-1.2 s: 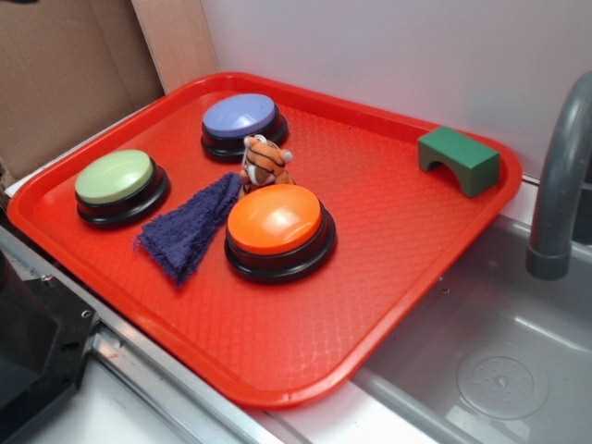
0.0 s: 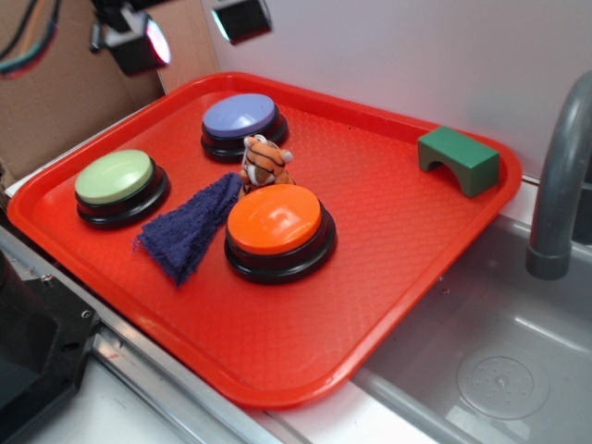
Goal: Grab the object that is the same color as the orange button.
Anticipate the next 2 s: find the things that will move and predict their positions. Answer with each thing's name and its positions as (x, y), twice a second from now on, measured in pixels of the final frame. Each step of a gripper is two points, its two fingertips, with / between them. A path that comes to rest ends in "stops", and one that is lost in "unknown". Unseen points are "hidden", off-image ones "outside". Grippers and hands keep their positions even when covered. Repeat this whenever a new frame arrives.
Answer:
orange plush tiger: (265, 172) (265, 172) (265, 172) (266, 168) (285, 87)
robot's right gripper: (174, 70)/(253, 41) (244, 143)/(317, 120) (241, 191)/(309, 181) (249, 191)/(301, 183) (276, 108)/(322, 106)

